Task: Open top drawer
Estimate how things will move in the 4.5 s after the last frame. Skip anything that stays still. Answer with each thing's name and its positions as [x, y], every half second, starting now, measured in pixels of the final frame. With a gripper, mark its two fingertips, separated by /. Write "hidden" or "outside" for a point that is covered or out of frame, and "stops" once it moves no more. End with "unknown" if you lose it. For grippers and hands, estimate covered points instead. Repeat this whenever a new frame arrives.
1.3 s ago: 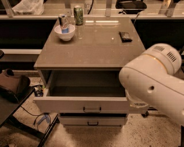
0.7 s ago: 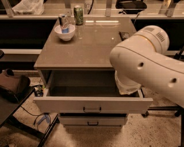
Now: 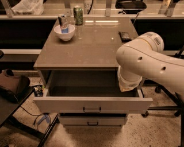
gray drawer with black handle: [93, 85] [93, 85] [93, 85] [93, 87] [92, 92] [92, 98] [92, 104] [92, 111] [91, 113] [91, 113]
robot gripper: [121, 89]/[123, 91] [122, 88]/[123, 90] [122, 89]/[124, 91] [126, 94]/[127, 97] [130, 102]/[132, 105] [131, 112]/[133, 115] [133, 123]/[135, 126] [133, 128]/[135, 131] [133, 128]/[136, 135] [132, 125]/[137, 138]

